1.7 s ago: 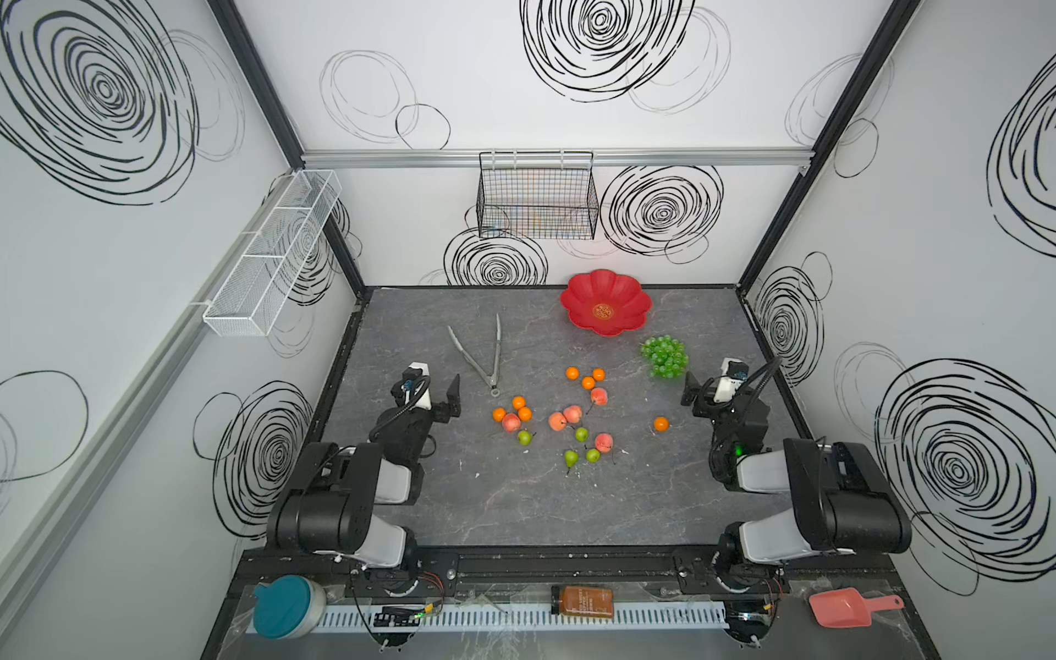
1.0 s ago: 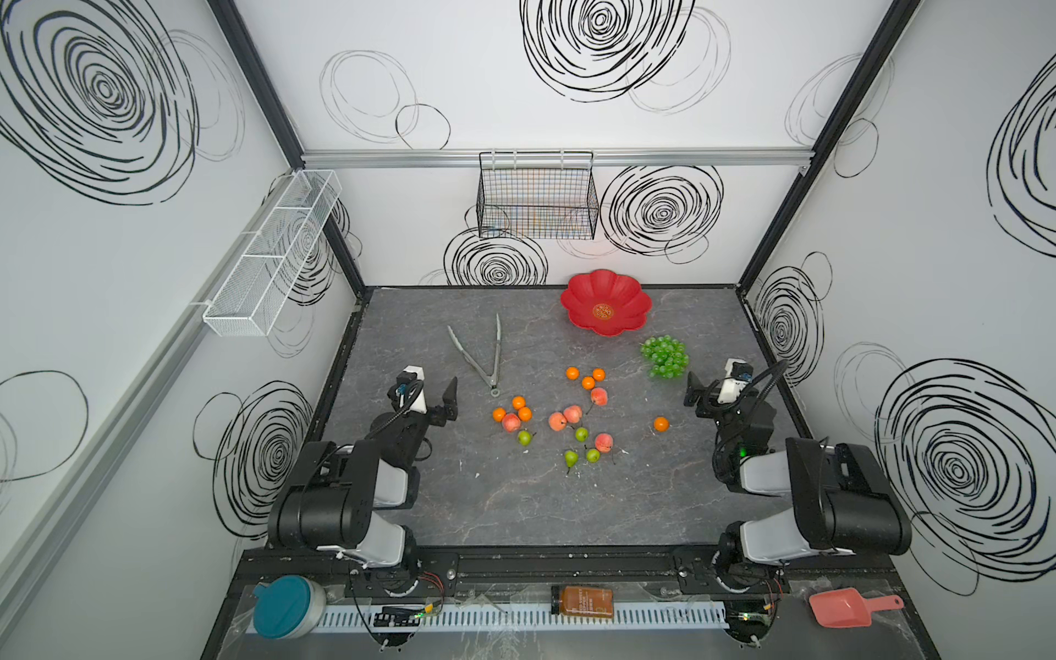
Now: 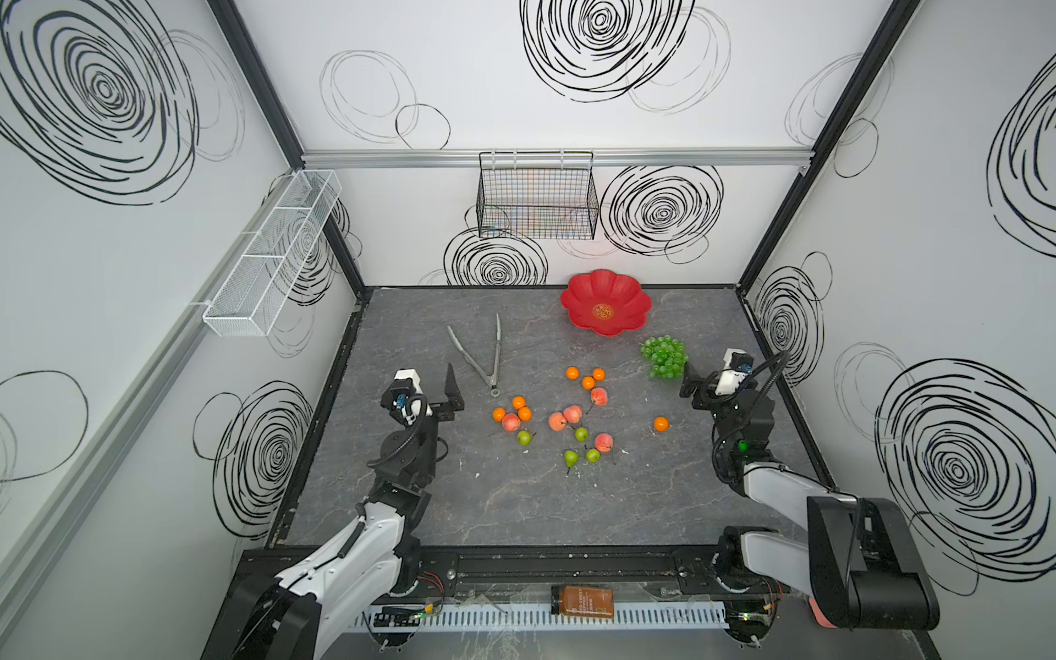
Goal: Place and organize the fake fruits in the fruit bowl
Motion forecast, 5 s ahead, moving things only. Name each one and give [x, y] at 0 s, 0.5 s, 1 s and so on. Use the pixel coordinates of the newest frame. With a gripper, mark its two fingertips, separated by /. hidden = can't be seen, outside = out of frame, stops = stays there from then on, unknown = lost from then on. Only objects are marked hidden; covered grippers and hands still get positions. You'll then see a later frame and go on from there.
red flower-shaped bowl: [606, 302] [606, 302] [606, 302] [606, 302] [605, 302] [601, 301] [592, 302] [566, 310] [550, 326] stops
robot's left gripper: [407, 370]/[451, 366] [432, 360]/[470, 346] [473, 364]/[507, 353] [545, 331]/[579, 331] [545, 327]/[577, 328] [540, 330]/[572, 330] [533, 328]/[564, 326] [519, 324]/[550, 319] [519, 328]/[551, 324] [523, 329]/[555, 326] [548, 337]/[581, 341]
robot's right gripper: [686, 362]/[726, 365] [697, 349]/[731, 366] [664, 338]/[695, 354] [641, 318]/[658, 328] [638, 315]/[653, 326] [634, 318]/[641, 323] [629, 317]/[629, 318] [600, 324]/[600, 324] [584, 337]/[585, 337] [585, 344]/[592, 347] [625, 337]/[635, 342]

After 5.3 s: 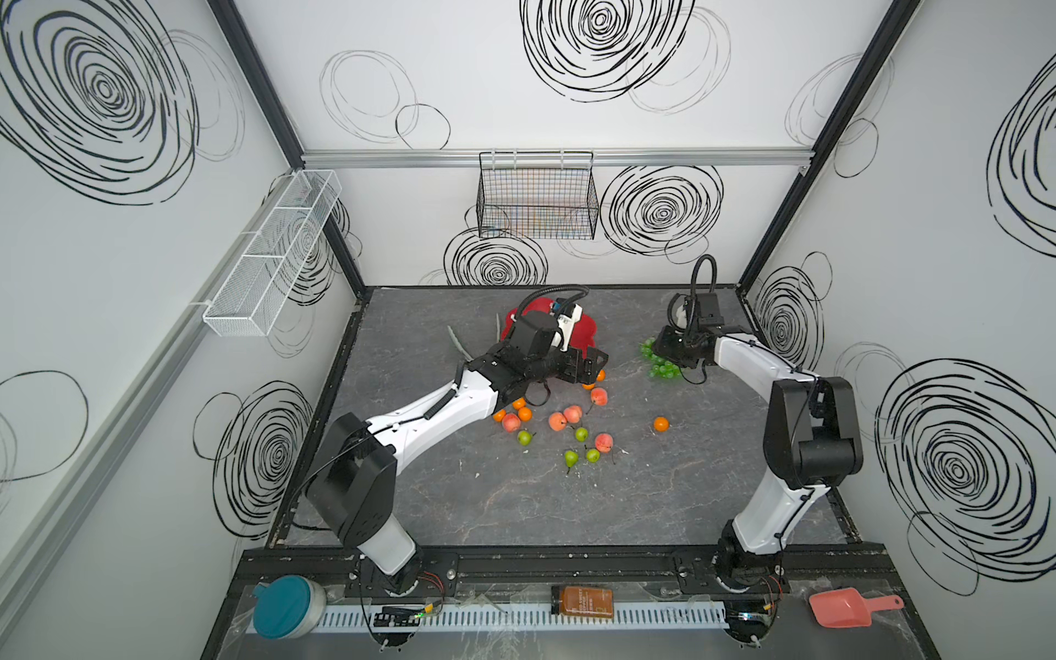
robot's left gripper: [573, 348]/[607, 357] [565, 349]/[600, 355] [564, 348]/[600, 354] [581, 362]/[617, 372] [584, 362]/[619, 372] [548, 336]/[580, 337] [523, 326]/[551, 319] stops
robot's right gripper: [649, 346]/[659, 351] [628, 358]/[635, 361] [637, 359]/[644, 361] [683, 362]/[691, 365] [676, 352]/[684, 356] [630, 342]/[641, 341] [629, 335]/[641, 331] [633, 340]/[644, 334] [638, 343]/[647, 339] stops

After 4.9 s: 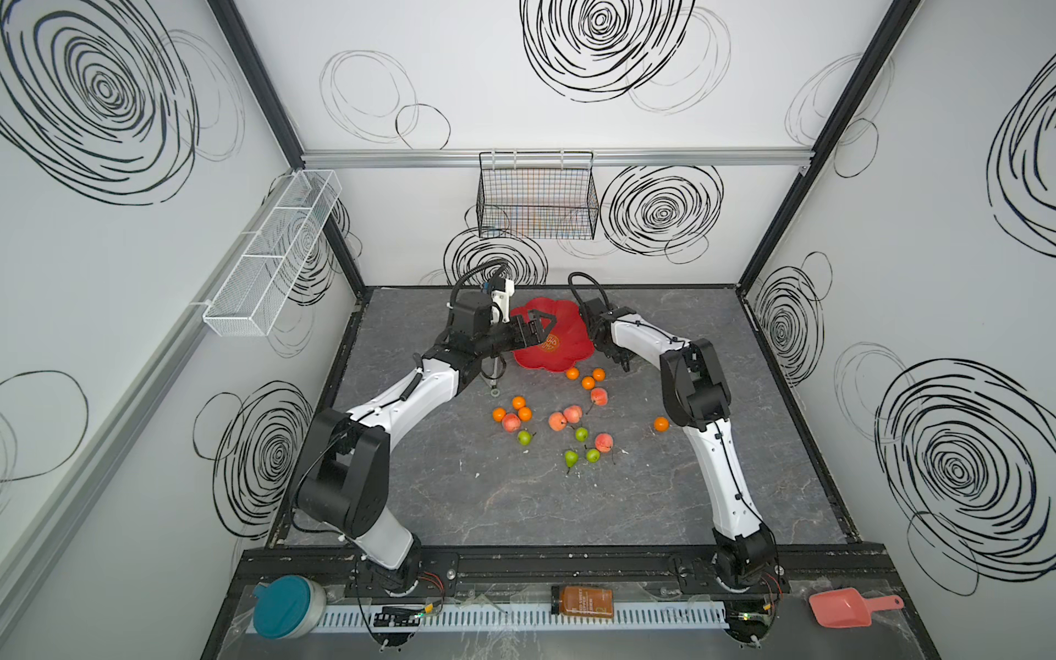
green grape bunch: hidden hidden hidden hidden [647, 337] [587, 326] [539, 334] [558, 329] [573, 327] [574, 331] [573, 337]
robot's left gripper: [529, 325]/[555, 319] [528, 326]/[555, 319] [539, 333]/[568, 332] [573, 350]/[604, 354] [583, 345]/[614, 348] [506, 316]/[537, 309] [490, 328]/[519, 319] [519, 340]/[550, 336] [526, 347]/[556, 344] stops
robot's right gripper: [642, 347]/[645, 345] [643, 347]/[644, 347] [654, 331]/[654, 331] [683, 322]/[683, 322] [663, 294]/[663, 294] [592, 270]/[592, 270] [535, 304]/[535, 304] [559, 295]/[559, 295] [571, 304]/[571, 304] [574, 308]/[574, 308] [580, 335]/[580, 335]

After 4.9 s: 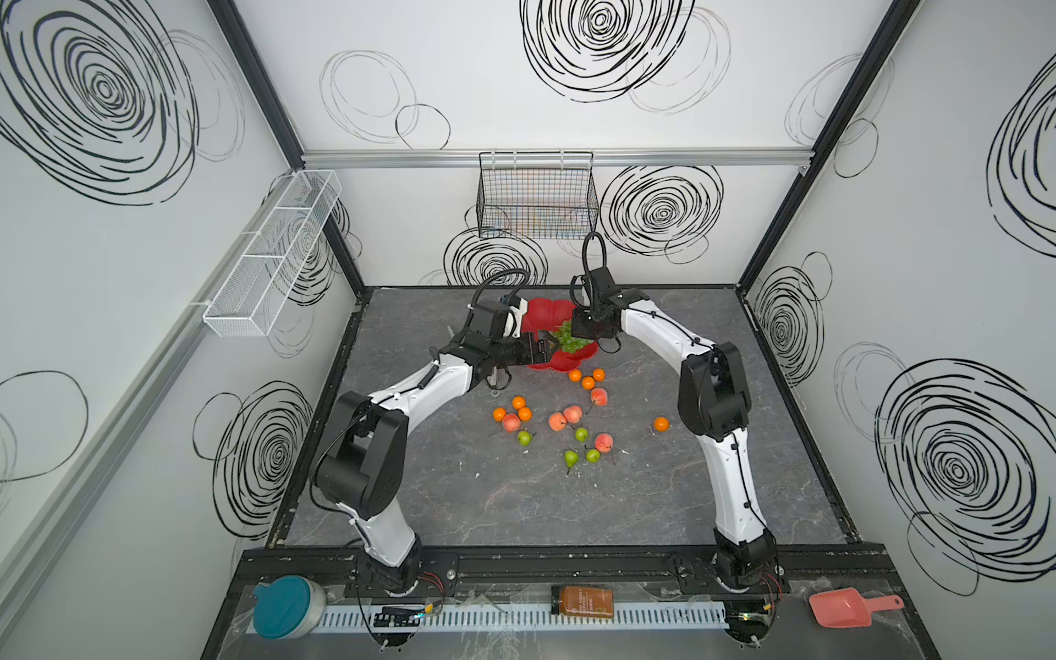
robot's left gripper: [529, 346]/[559, 344] [528, 345]/[557, 343] [550, 347]/[581, 350] [600, 391]/[630, 408] [604, 406]/[634, 422] [605, 404]/[635, 421] [603, 405]/[633, 421] [581, 377]/[611, 387] [534, 343]/[563, 342] [510, 337]/[537, 330] [498, 339]/[523, 327]
robot's right gripper: [579, 331]/[579, 331] [575, 328]/[583, 329] [603, 335]/[615, 336] [655, 397]/[672, 402] [650, 409]/[669, 414] [650, 419]/[667, 423] [648, 422]/[661, 425] [647, 409]/[659, 411] [608, 376]/[618, 377] [559, 357]/[568, 356] [541, 359]/[550, 359]

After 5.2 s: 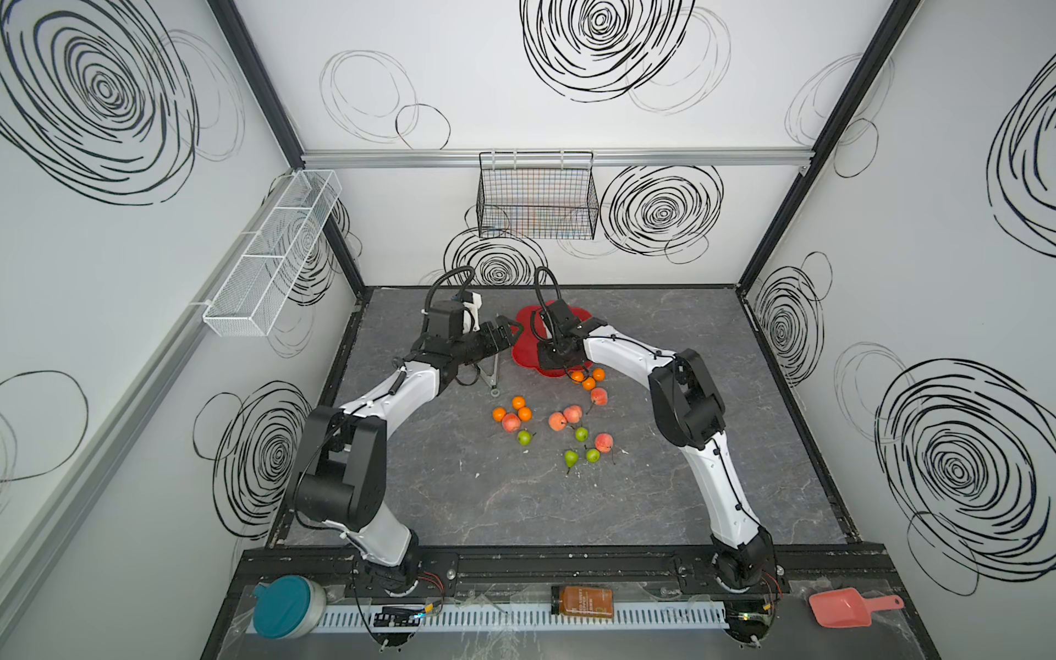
robot's left gripper: [498, 340]/[523, 327] [502, 345]/[526, 332] [510, 343]/[538, 334] [526, 360]/[558, 359] [549, 384]/[582, 392] [553, 391]/[585, 404] [543, 381]/[573, 390] [557, 360]/[587, 367] stops
robot's right gripper: [541, 363]/[550, 362] [538, 361]/[551, 360] [542, 334]/[561, 334] [582, 362]/[602, 362] [623, 381]/[644, 386] [619, 405]/[639, 409] [603, 390]/[622, 393] [598, 376]/[615, 380] [590, 372]/[606, 376] stops

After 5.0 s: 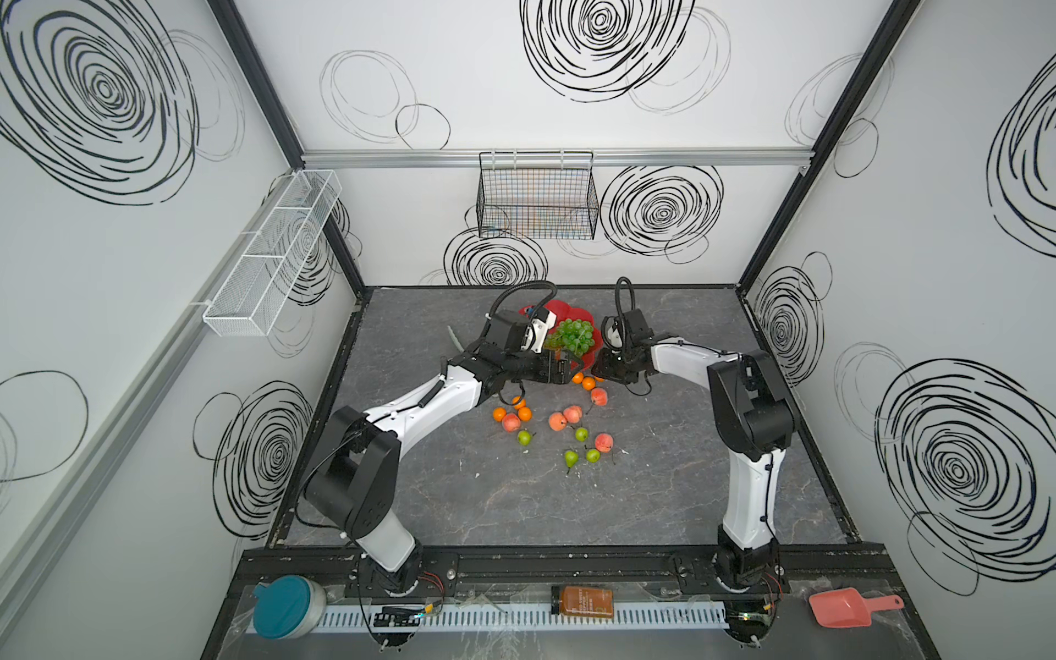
small orange: [597, 375] hidden hidden hidden hidden [541, 355] stops
robot's left gripper: [553, 360]/[583, 364] [553, 364]/[583, 368] [509, 348]/[539, 343] [492, 349]/[519, 336] [492, 354]/[518, 341] [491, 352]/[517, 339] [523, 352]/[553, 350] [546, 366]/[577, 370] [541, 369]/[570, 369] [539, 367]/[568, 367] [534, 365]/[563, 363]
robot's right gripper: [591, 372]/[603, 375] [606, 361]/[618, 363] [555, 348]/[568, 348] [535, 351]/[547, 351] [534, 352]/[548, 353] [537, 350]/[555, 350] [584, 353]/[603, 353] [594, 377]/[613, 374] [580, 381]/[598, 377] [576, 387]/[592, 382] [579, 387]/[591, 383]

